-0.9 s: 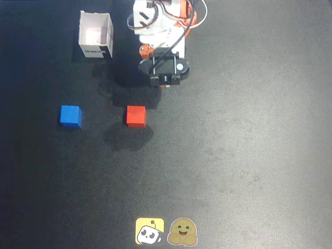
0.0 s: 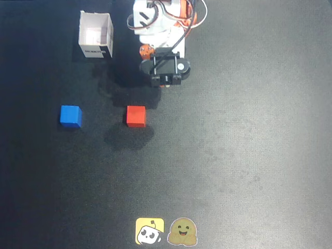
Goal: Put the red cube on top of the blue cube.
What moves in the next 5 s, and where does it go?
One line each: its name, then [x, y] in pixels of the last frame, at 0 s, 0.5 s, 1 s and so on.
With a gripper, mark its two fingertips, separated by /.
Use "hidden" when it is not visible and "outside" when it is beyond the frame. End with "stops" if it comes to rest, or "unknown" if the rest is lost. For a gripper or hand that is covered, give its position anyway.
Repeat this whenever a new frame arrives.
red cube: [136, 116] [136, 116] [136, 116] [136, 116] [136, 116] [136, 116] [135, 115] [134, 115] [106, 108] [79, 104] [64, 103]
gripper: [165, 85]/[165, 85] [168, 86]/[157, 87] [168, 97]/[142, 97] [152, 115]/[124, 114] [150, 120]/[126, 120] [147, 122]/[129, 122] [146, 123]/[133, 122] [144, 119]/[129, 118] [122, 116]/[108, 113] [83, 113]/[69, 108] [73, 113]/[59, 108]

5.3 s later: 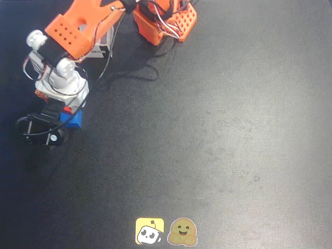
gripper: [73, 112]/[60, 107] [69, 116]/[56, 110] [70, 121]/[57, 115] [71, 121]/[58, 115] [72, 120]/[52, 110] [69, 120]/[46, 110] [72, 101]/[69, 100] [132, 87]/[130, 87] [163, 79]/[159, 79] [167, 89]/[163, 90] [167, 86]/[163, 86]

